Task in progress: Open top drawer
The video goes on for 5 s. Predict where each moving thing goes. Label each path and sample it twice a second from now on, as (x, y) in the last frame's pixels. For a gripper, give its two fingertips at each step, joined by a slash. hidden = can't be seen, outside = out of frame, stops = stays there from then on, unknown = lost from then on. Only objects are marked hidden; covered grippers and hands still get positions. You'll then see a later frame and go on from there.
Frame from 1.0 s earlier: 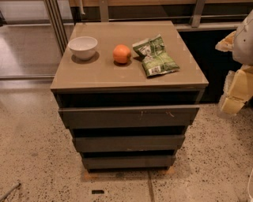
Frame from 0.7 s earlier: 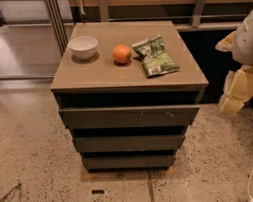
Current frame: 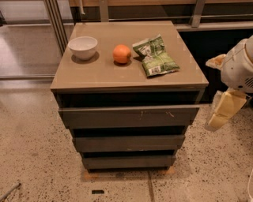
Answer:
robot gripper: (206, 64)/(209, 129) (189, 79)/(190, 137) (174, 91)/(174, 144) (163, 99)/(164, 149) (163, 99)/(164, 149) (162, 99)/(164, 150) (161, 99)/(162, 148) (157, 99)/(159, 145) (154, 99)/(156, 142) (150, 98)/(152, 137) (149, 99)/(152, 138)

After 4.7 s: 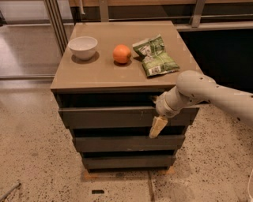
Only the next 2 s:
dark grey drawer: (129, 116) (129, 116) (129, 117) (129, 119) (129, 126)
robot gripper: (150, 98)/(152, 137) (148, 99)/(152, 139) (148, 101)/(153, 142) (148, 105)/(155, 146) (149, 114)/(160, 151)

